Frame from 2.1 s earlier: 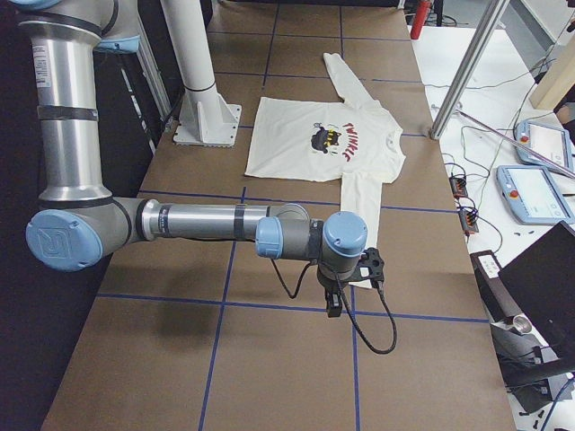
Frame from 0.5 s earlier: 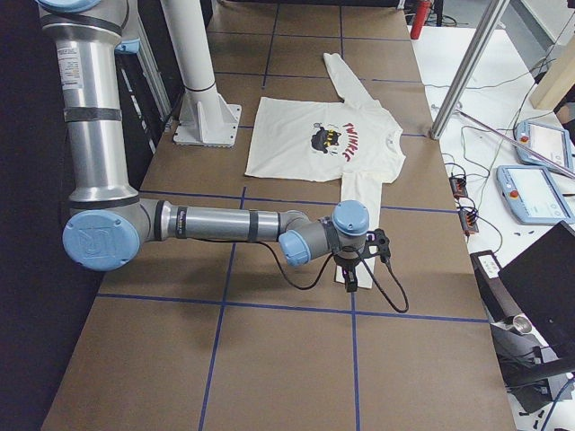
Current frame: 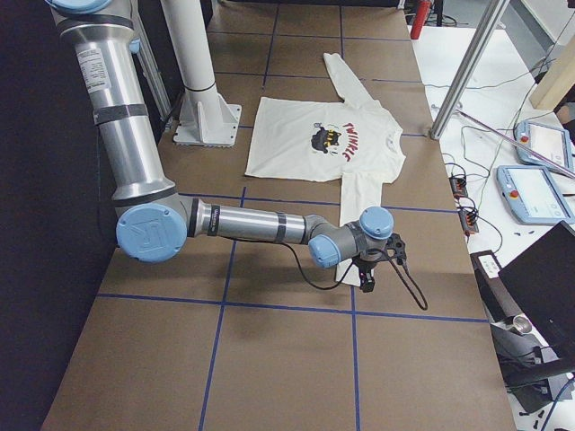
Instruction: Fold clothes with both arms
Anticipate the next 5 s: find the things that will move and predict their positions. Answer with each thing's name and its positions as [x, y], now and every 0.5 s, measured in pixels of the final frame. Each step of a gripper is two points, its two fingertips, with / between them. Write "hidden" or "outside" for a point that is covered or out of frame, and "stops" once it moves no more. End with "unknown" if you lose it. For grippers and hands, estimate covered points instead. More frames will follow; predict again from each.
white long-sleeve shirt: [330, 148] [330, 148] [330, 148] [330, 148] [330, 148] [330, 147] [329, 145] [328, 142] [327, 138] stops
robot's right gripper: [356, 261]/[362, 287] [353, 264]/[359, 289] [351, 267]/[356, 292] [350, 270]/[355, 294] [352, 278]/[354, 285] [357, 275]/[357, 276] [367, 235]/[367, 235] [373, 155]/[373, 156] [373, 89]/[373, 90] [341, 66]/[341, 66] [333, 78]/[333, 78]

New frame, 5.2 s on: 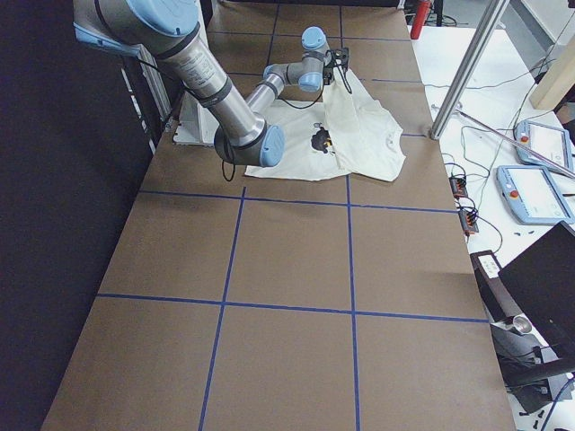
robot's left gripper: outside outside outside/[341, 0] [339, 23]/[341, 30] [334, 40]/[338, 47] [330, 50]/[334, 57] [329, 52]/[333, 58] stops
robot's right gripper: [332, 79]/[332, 79] [327, 69]/[326, 79] [331, 71]/[330, 89] [344, 111]/[343, 128] [349, 150]/[352, 170] [348, 175]/[351, 196] [347, 177]/[351, 198] [347, 177]/[351, 198] [347, 177]/[351, 198] [348, 177]/[351, 198] [344, 184]/[348, 205]

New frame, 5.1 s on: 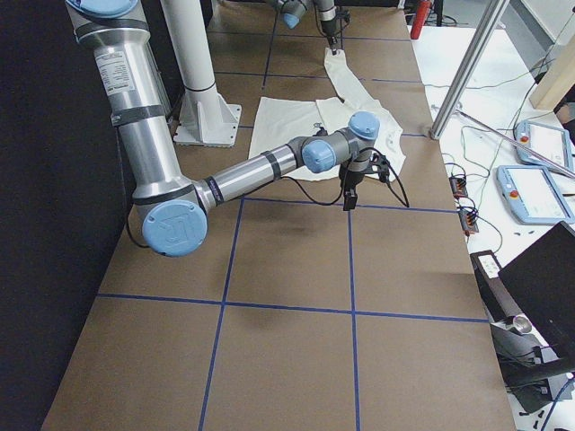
robot's left gripper: [334, 54]/[334, 54] [352, 57]/[353, 58] [357, 65]/[358, 65] [347, 96]/[348, 96] [336, 127]/[336, 127] [321, 157]/[323, 158] [319, 152]/[325, 157] [331, 126]/[335, 134] [320, 88]/[319, 97] [309, 68]/[306, 78] [307, 65]/[304, 74]
robot's right gripper: [343, 187]/[346, 208] [333, 211]/[337, 234] [330, 218]/[333, 242] [330, 219]/[333, 243] [330, 220]/[332, 243] [331, 217]/[334, 240] [333, 210]/[336, 234] [327, 190]/[326, 212] [298, 174]/[294, 194] [271, 166]/[265, 184] [257, 165]/[251, 182]

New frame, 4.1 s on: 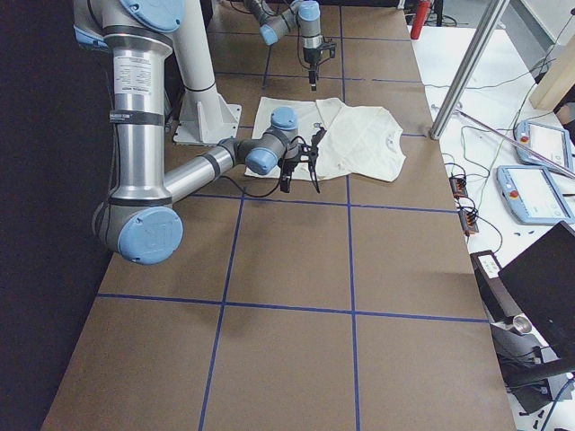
robot's left gripper: [317, 81]/[315, 91] [308, 67]/[305, 76] [307, 65]/[304, 74] [307, 64]/[304, 73] [307, 64]/[304, 74] [304, 66]/[302, 75] [272, 83]/[274, 92] [261, 90]/[263, 99] [263, 93]/[265, 102] [263, 95]/[265, 102] [264, 98]/[264, 101]
robot's right gripper: [292, 172]/[287, 191] [267, 165]/[261, 183] [256, 165]/[250, 182] [253, 170]/[250, 180] [253, 171]/[253, 172] [253, 168]/[253, 169] [255, 164]/[255, 164] [257, 161]/[257, 161] stops

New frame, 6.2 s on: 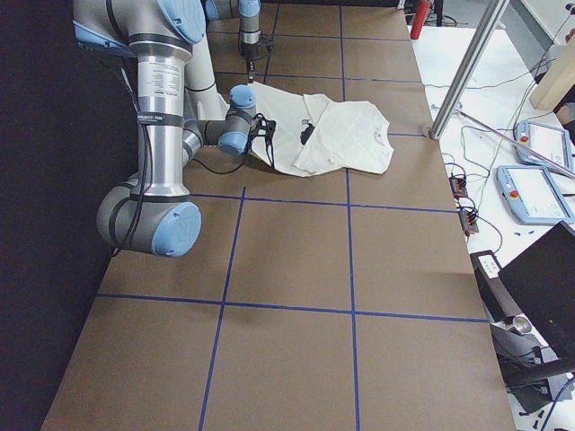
white long-sleeve shirt: [316, 133] [301, 131] [297, 132] [297, 132] [304, 131] [311, 131] [316, 130] [319, 130] stops
robot's left gripper: [252, 83]/[252, 83] [234, 73]/[234, 74] [231, 72]/[231, 72] [238, 71]/[238, 71] [262, 66]/[262, 66] [298, 67]/[298, 67] [320, 71]/[320, 71] [333, 80]/[333, 80] [338, 84]/[338, 84] stops
robot's right gripper: [250, 150]/[250, 151] [232, 157]/[232, 157] [227, 161]/[227, 162] [241, 155]/[241, 156] [275, 146]/[275, 147] [322, 143]/[322, 143] [346, 152]/[346, 152] [355, 149]/[355, 149] [356, 149]/[356, 150] [358, 154]/[358, 154] [358, 154]/[358, 155]

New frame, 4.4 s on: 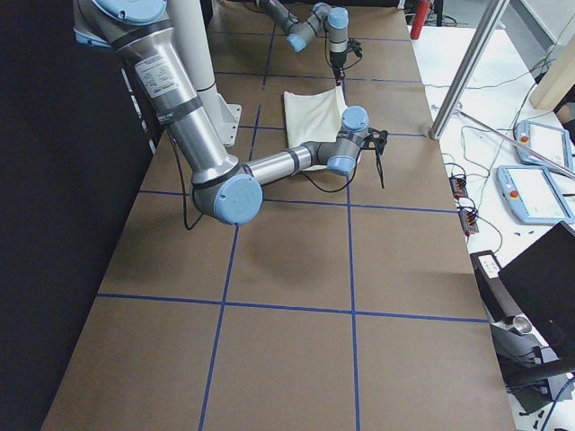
white long-sleeve shirt: [322, 131] [322, 132] [323, 132] [323, 133] [323, 133] [323, 133] [323, 133] [323, 134] [322, 134] [313, 139] [297, 148]
robot's left gripper: [338, 85]/[338, 85] [338, 85]/[338, 85] [338, 85]/[338, 85] [337, 81]/[340, 87] [336, 73]/[341, 83] stops
robot's right gripper: [358, 153]/[358, 153] [359, 155]/[358, 155] [358, 154]/[358, 155] [358, 149]/[356, 158] [341, 142]/[336, 163] [313, 148]/[307, 167] [307, 153]/[300, 171] [306, 161]/[300, 175] [302, 167]/[302, 169] [272, 169]/[271, 169] [231, 169]/[231, 170]

